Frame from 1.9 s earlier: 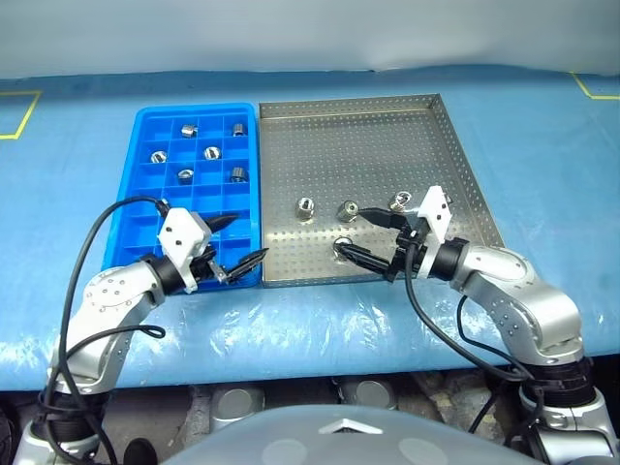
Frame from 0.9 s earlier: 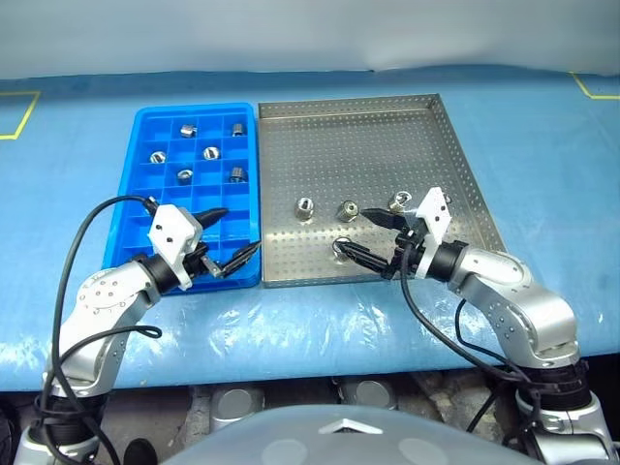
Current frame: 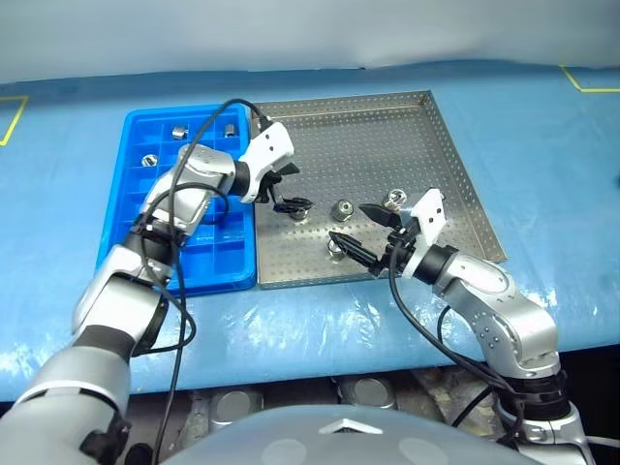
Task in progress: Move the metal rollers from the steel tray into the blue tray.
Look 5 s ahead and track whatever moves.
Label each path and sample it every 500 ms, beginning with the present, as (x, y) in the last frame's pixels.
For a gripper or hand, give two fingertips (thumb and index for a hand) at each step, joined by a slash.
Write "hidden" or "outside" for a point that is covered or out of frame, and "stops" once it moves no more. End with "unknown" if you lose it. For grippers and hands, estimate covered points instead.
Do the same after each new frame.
metal roller: (298, 210) (263, 182) (228, 153) (184, 147) hidden hidden (140, 211) (130, 217) (126, 220) (139, 212) (159, 203)
metal roller: (342, 209) (340, 209) (338, 208) (344, 210) hidden (348, 210) (341, 209) (331, 208) (325, 187) (230, 167) (179, 202)
metal roller: (394, 200) hidden hidden (400, 201) (402, 202) hidden (391, 199) (383, 196) (379, 195) hidden (410, 205)
metal roller: (433, 198) (431, 197) (429, 196) (436, 200) (439, 201) (440, 201) (430, 197) (419, 192) (416, 190) (427, 196) (445, 204)
left gripper: (299, 171)/(314, 203) (263, 154)/(280, 176) (227, 138)/(247, 148) (179, 144)/(203, 146) (166, 161)/(201, 161) (195, 152)/(236, 165) (300, 162)/(326, 193) (324, 191)/(343, 214) (323, 180)/(337, 196) (226, 161)/(245, 173) (172, 197)/(192, 204)
right gripper: (358, 205)/(328, 232) (346, 197)/(316, 226) (335, 188)/(304, 219) (315, 184)/(286, 220) (314, 189)/(286, 225) (326, 194)/(298, 227) (369, 202)/(337, 229) (380, 205)/(345, 230) (371, 201)/(337, 227) (335, 199)/(307, 230) (305, 207)/(282, 243)

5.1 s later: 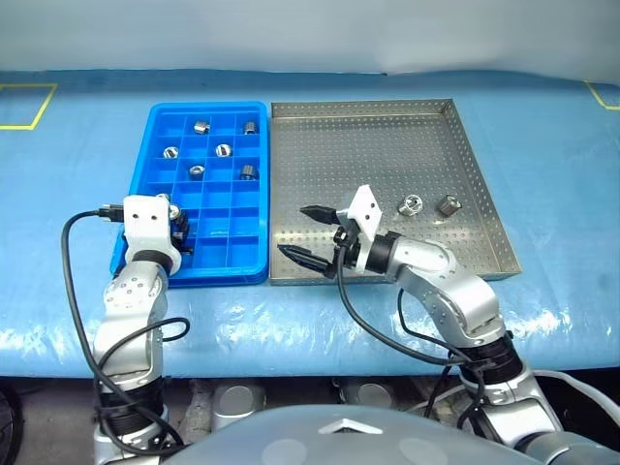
metal roller: (163, 201) hidden (141, 212) (137, 215) (132, 218) (146, 211) (170, 198) (170, 198) hidden (151, 207) (143, 211)
metal roller: (172, 212) (179, 222) (172, 233) (167, 240) (162, 243) (174, 236) (196, 225) (195, 225) hidden (175, 228) (168, 230)
metal roller: hidden hidden (336, 247) (331, 245) (324, 238) (292, 178) hidden (159, 255) (152, 255) (144, 261) (136, 265)
metal roller: (410, 205) (404, 203) (395, 200) (387, 197) (383, 196) (395, 200) (418, 209) (418, 209) (411, 204) hidden (387, 198)
metal roller: (449, 205) (443, 202) (433, 198) (425, 195) (418, 192) (433, 198) (458, 210) (458, 210) (448, 205) (439, 201) (431, 197)
left gripper: (165, 206)/(184, 213) (199, 203)/(232, 215) (290, 195)/(314, 223) (329, 208)/(344, 238) (323, 228)/(333, 248) (246, 186)/(263, 196) (139, 225)/(157, 225) (124, 232)/(170, 231) (191, 168)/(242, 182) (253, 187)/(296, 213) (295, 212)/(329, 247)
right gripper: (299, 209)/(277, 246) (316, 210)/(292, 246) (360, 211)/(332, 241) (382, 211)/(350, 238) (384, 209)/(351, 236) (329, 208)/(303, 244) (273, 221)/(258, 266) (274, 224)/(259, 268) (340, 187)/(307, 213) (373, 182)/(340, 199) (389, 188)/(362, 197)

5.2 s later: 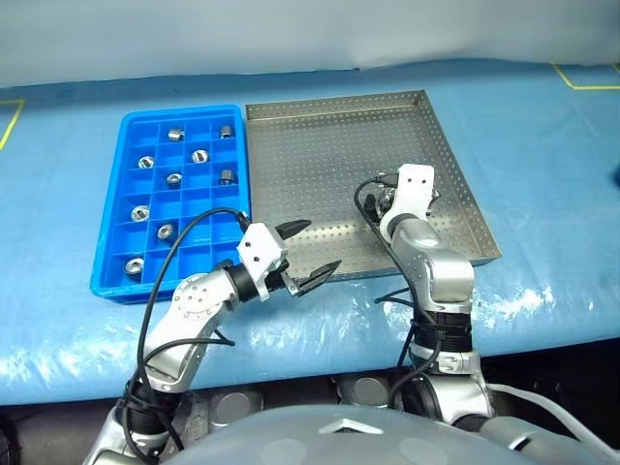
metal roller: (139, 213) (139, 213) (157, 205) (178, 194) (171, 198) (148, 209) (129, 220) (125, 222) (127, 221) (130, 219) (133, 217)
metal roller: (166, 232) (166, 232) (181, 225) (200, 216) (193, 219) (173, 229) (155, 238) (152, 240) (154, 239) (157, 238) (160, 236)
metal roller: (134, 267) (134, 267) (148, 257) (166, 244) (160, 248) (141, 262) (124, 276) (121, 278) (123, 276) (125, 274) (128, 272)
metal roller: (387, 198) (351, 187) (300, 182) (247, 179) (225, 187) (207, 199) (190, 205) (186, 207) (188, 206) (191, 205) (194, 204)
metal roller: (428, 196) (428, 196) (445, 205) (467, 217) (460, 212) (438, 200) hidden hidden hidden (405, 172) hidden
metal roller: hidden hidden hidden (439, 268) hidden hidden (393, 242) hidden hidden hidden hidden
left gripper: (312, 222)/(342, 261) (291, 206)/(328, 239) (246, 214)/(290, 239) (195, 229)/(247, 245) (219, 219)/(268, 240) (271, 197)/(313, 230) (293, 197)/(330, 232) (294, 201)/(331, 236) (293, 205)/(330, 239) (291, 207)/(327, 240) (288, 208)/(324, 240)
right gripper: (395, 190)/(370, 196) (360, 179)/(341, 188) (308, 175)/(293, 187) (254, 173)/(242, 189) (307, 171)/(280, 180) (412, 170)/(363, 162) (458, 192)/(409, 173) (453, 193)/(408, 177) (433, 182)/(400, 172) (418, 166)/(400, 162) (413, 156)/(386, 151)

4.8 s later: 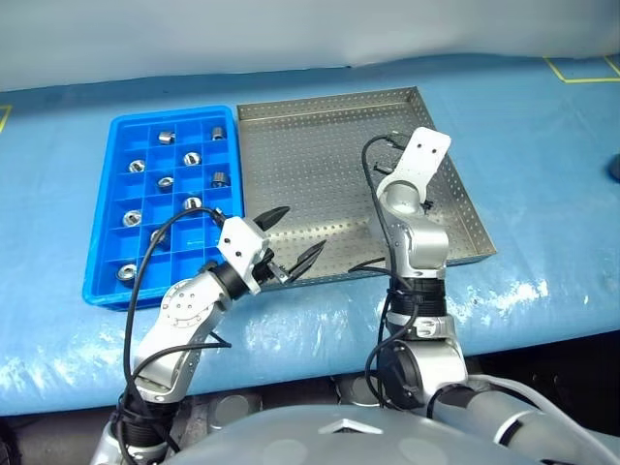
metal roller: (132, 218) (135, 216) (138, 214) (139, 213) (140, 213) (145, 210) (153, 206) (156, 205) (159, 203) (149, 208) (139, 214)
metal roller: (159, 236) (161, 234) (164, 232) (165, 232) (166, 231) (170, 230) (177, 225) (180, 224) (183, 223) (174, 227) (165, 232)
metal roller: (127, 273) (130, 271) (132, 268) (133, 268) (134, 267) (138, 263) (144, 258) (147, 257) (150, 255) (141, 262) (134, 267)
metal roller: (193, 204) (196, 203) (199, 201) (199, 201) (200, 201) (205, 199) (212, 196) (215, 196) (218, 195) (209, 198) (200, 201)
metal roller: hidden hidden hidden hidden hidden (332, 150) (261, 160) (256, 186) (251, 212) (239, 224) (232, 226)
metal roller: hidden hidden hidden hidden hidden hidden (417, 255) (418, 256) (420, 257) (413, 253) (406, 248)
left gripper: (290, 207)/(325, 240) (286, 209)/(322, 240) (282, 211)/(319, 241) (282, 216)/(318, 245) (280, 217)/(317, 245) (262, 216)/(301, 242) (213, 221)/(259, 240) (216, 221)/(261, 242) (220, 222)/(263, 243) (239, 224)/(277, 251) (261, 227)/(293, 261)
right gripper: (418, 158)/(400, 155) (406, 152)/(364, 145) (418, 160)/(373, 146) (413, 160)/(380, 150) (395, 153)/(376, 150) (345, 144)/(327, 153) (276, 148)/(261, 166) (305, 152)/(284, 170) (333, 155)/(308, 175) (393, 176)/(362, 199) (423, 212)/(394, 239)
human hand: outside outside outside (2, 383)/(15, 358) (0, 389)/(4, 369) outside outside outside outside outside outside

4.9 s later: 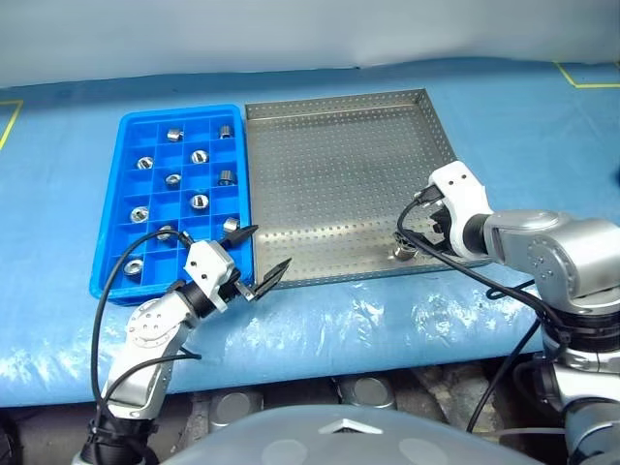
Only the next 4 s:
metal roller: (139, 214) (140, 214) (139, 214) (155, 205) (177, 195) (186, 191) (172, 197) (154, 206) (148, 209)
metal roller: (165, 232) (167, 232) (165, 232) (180, 225) (199, 216) (206, 213) hidden hidden hidden
metal roller: (134, 267) (135, 267) (134, 267) (147, 258) (167, 244) (174, 241) (161, 249) hidden hidden
metal roller: (200, 201) (201, 201) (200, 201) (210, 198) hidden (245, 188) (229, 192) (213, 197) hidden
metal roller: (232, 226) (232, 226) (232, 226) (241, 224) hidden (270, 223) (257, 222) (244, 223) (239, 224)
metal roller: (405, 248) (409, 247) (397, 232) (300, 189) (225, 213) (234, 241) (225, 251) (211, 253) (206, 256)
left gripper: (259, 226)/(292, 259) (270, 232)/(299, 269) (275, 219)/(310, 258) (210, 220)/(258, 241) (161, 242)/(217, 251) (167, 237)/(225, 246) (189, 207)/(240, 224) (207, 182)/(251, 203) (216, 174)/(259, 195)
right gripper: (426, 206)/(395, 234) (412, 233)/(388, 256) (403, 224)/(387, 241) (305, 181)/(288, 199) (233, 200)/(218, 223) (244, 206)/(223, 237) (315, 182)/(285, 210) (366, 180)/(332, 205) (370, 191)/(336, 217)

